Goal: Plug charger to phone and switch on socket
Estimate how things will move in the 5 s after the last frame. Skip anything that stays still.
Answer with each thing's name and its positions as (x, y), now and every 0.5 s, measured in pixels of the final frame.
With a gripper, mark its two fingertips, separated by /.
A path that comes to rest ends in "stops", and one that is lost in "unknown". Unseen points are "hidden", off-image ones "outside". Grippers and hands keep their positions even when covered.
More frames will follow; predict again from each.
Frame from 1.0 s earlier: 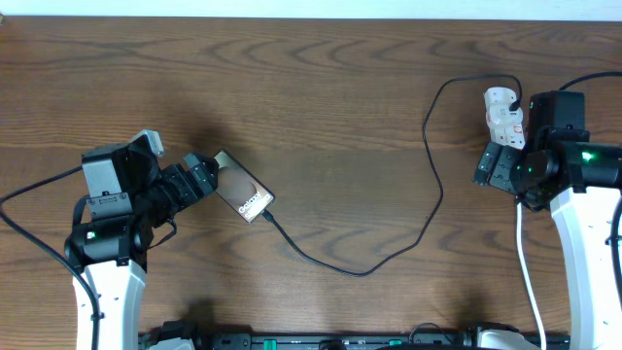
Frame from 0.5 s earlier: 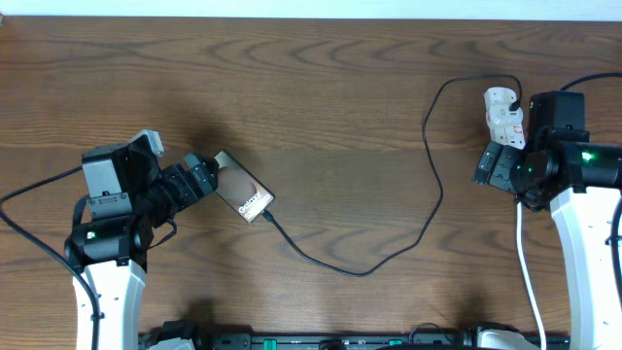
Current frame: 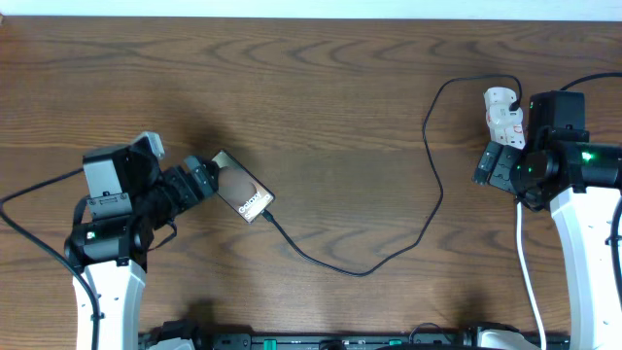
robot's left gripper: (181, 187)/(217, 166) (180, 204)/(227, 199) (177, 189)/(231, 202) (179, 195)/(230, 206) stops
robot's right gripper: (486, 170)/(541, 191) (486, 170)/(541, 192) (486, 171)/(541, 192) (486, 171)/(541, 192) (486, 171)/(541, 192) (486, 171)/(541, 192) (486, 171)/(541, 192) (487, 171)/(541, 192) (497, 101)/(545, 126) (487, 154)/(542, 165) (466, 188)/(521, 191)

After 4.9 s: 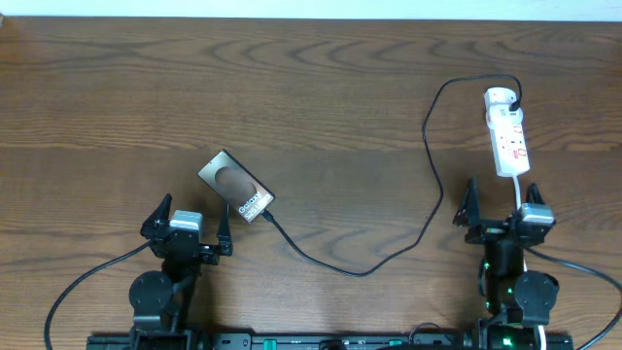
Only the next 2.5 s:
robot's right gripper: (471, 181)/(527, 185) (461, 198)/(516, 201) stops

